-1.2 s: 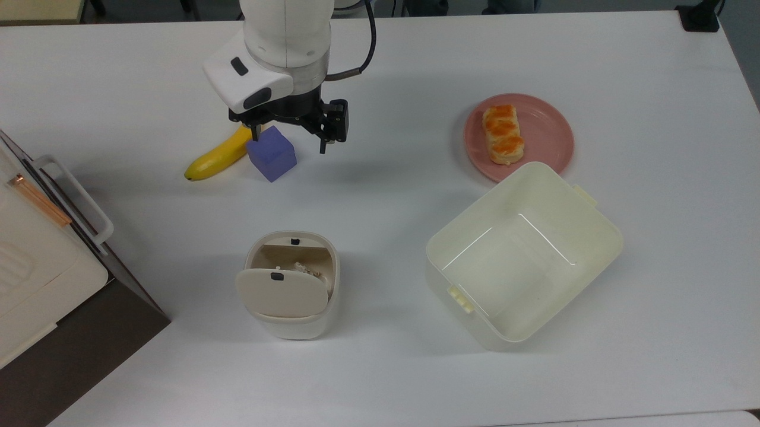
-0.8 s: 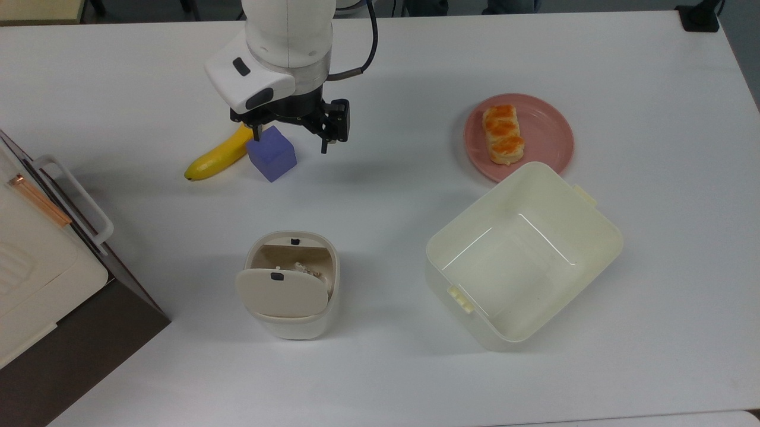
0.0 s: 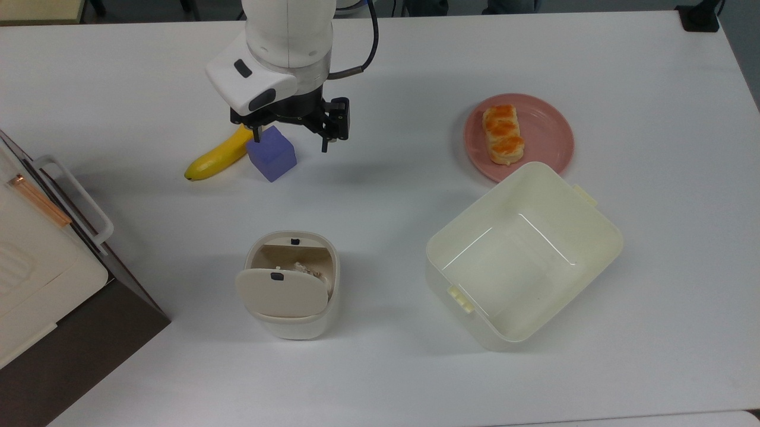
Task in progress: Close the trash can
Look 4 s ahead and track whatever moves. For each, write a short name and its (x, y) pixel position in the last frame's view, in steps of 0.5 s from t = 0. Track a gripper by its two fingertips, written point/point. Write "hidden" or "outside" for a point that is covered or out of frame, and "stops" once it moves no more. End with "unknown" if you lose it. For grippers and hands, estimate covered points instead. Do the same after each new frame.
gripper: (262, 139)/(323, 148) (279, 178)/(300, 180) (260, 252)/(261, 252) (252, 278)/(253, 278) (267, 275)/(267, 275) (287, 262)/(288, 262) (292, 260)/(293, 260) (274, 151)/(295, 153) (252, 93)/(317, 98)

